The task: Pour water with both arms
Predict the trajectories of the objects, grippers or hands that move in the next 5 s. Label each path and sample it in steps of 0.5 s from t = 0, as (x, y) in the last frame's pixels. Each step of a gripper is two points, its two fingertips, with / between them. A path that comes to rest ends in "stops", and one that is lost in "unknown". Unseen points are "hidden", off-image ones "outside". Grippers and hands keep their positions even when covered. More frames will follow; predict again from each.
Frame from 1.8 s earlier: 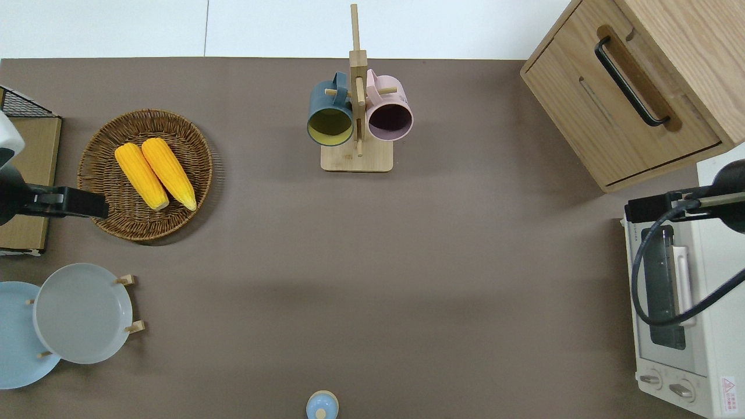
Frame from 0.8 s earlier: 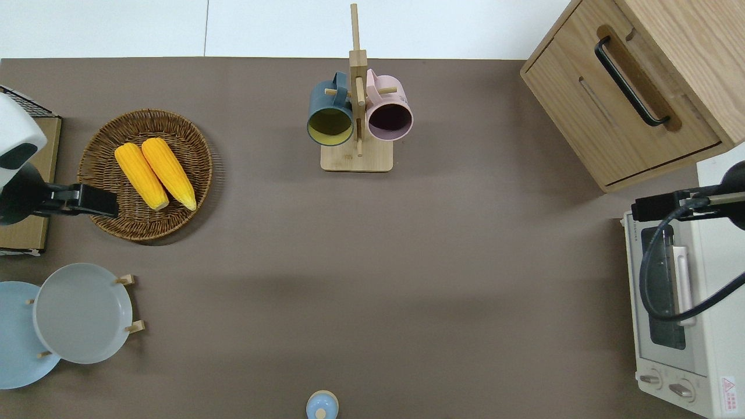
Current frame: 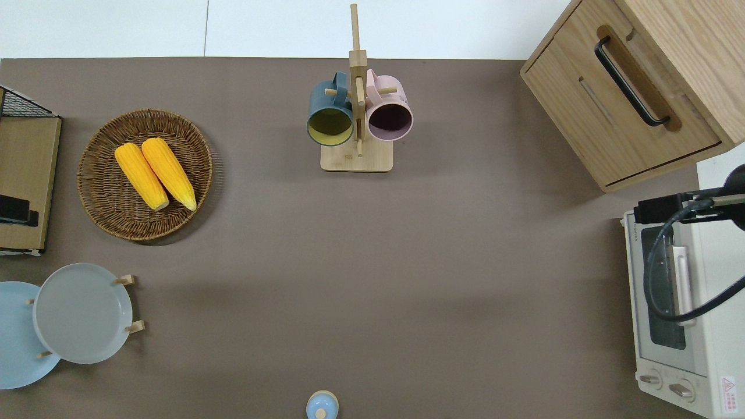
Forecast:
right gripper: (636, 220)/(636, 206) (596, 233)/(595, 219) (547, 244)/(544, 229) (464, 247)/(461, 233) (423, 215)/(424, 200) (411, 200)/(418, 186) (401, 181)/(414, 169) (393, 147)/(409, 140) (395, 130)/(411, 127) (396, 127)/(410, 126) (397, 124)/(409, 125)

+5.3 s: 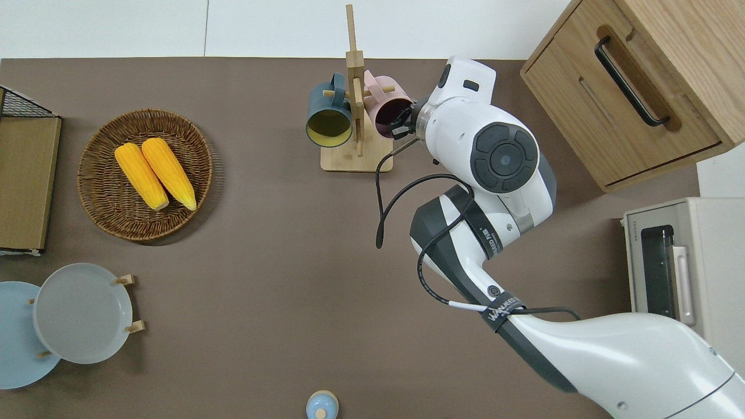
pink mug: (389, 107) (393, 104) (406, 101) (436, 96) (460, 95) (484, 109) (499, 137) (431, 212) (371, 250) (315, 268) (280, 276)
clear water bottle: hidden hidden hidden hidden hidden hidden hidden hidden hidden (65, 258) (93, 274)
left gripper: outside outside outside outside outside outside outside outside outside (65, 271)/(67, 241) (93, 287)/(97, 257)
right gripper: (398, 122)/(409, 125) (402, 119)/(413, 122) (414, 117)/(425, 119) (445, 113)/(456, 115) (471, 111)/(482, 113) (498, 123)/(508, 125) (512, 147)/(523, 148) (443, 217)/(454, 219) (382, 252)/(392, 254) (325, 269)/(335, 272) (290, 276)/(300, 280)

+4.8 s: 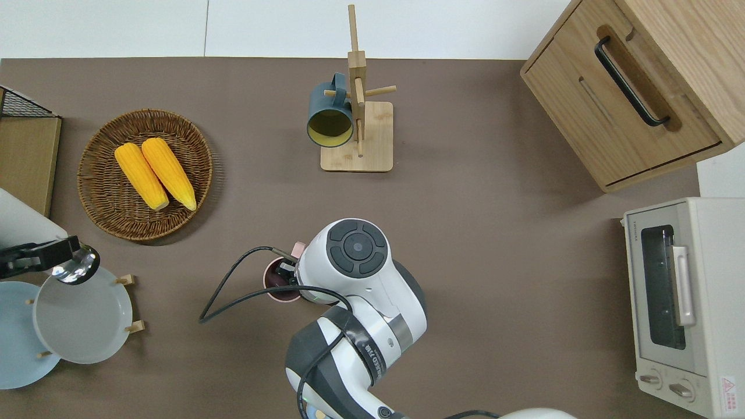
clear water bottle: (73, 263) (120, 289) (125, 295) (133, 299) (200, 330) (221, 349) (229, 356) (242, 355) (256, 353) (261, 344) (256, 345)
left gripper: (73, 276)/(77, 246) (120, 302)/(125, 273) (125, 308)/(131, 279) (133, 312)/(139, 283) (200, 344)/(212, 316) (219, 361)/(235, 336) (227, 368)/(244, 345) (248, 363)/(244, 342) (270, 358)/(244, 340) (277, 345)/(246, 333) (273, 342)/(241, 333)
right gripper: (294, 277)/(305, 280) (283, 276)/(293, 279) (284, 273)/(294, 276) (279, 259)/(296, 266) (422, 224)/(425, 210) (527, 208)/(525, 192) (585, 213)/(583, 198) (594, 217)/(592, 202) (603, 222)/(602, 207) stops

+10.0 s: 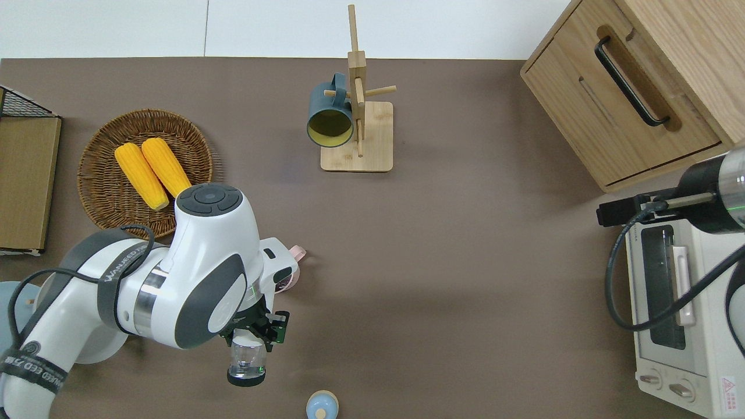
clear water bottle: (248, 350) (248, 349) (253, 344) (256, 347) (260, 349) (262, 350) (250, 339) (238, 328) (201, 296) (146, 255) (66, 220)
left gripper: (265, 340)/(232, 335) (265, 339)/(232, 334) (271, 334)/(237, 329) (274, 338)/(240, 333) (277, 342)/(244, 337) (279, 345)/(247, 338) (266, 336)/(235, 327) (253, 327)/(222, 316) (209, 303)/(191, 279) (148, 266)/(141, 238) (64, 232)/(61, 203)

